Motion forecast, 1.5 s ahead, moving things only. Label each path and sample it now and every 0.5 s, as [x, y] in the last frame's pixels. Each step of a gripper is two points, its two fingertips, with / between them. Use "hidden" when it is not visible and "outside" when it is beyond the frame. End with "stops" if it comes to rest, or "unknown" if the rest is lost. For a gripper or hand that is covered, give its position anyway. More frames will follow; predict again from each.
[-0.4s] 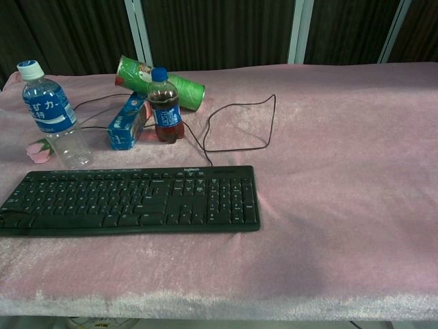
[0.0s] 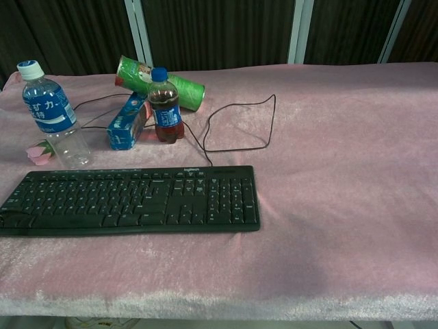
left gripper: [35, 217]/[34, 216] [36, 218]/[35, 217] [12, 177]/[11, 175] outside

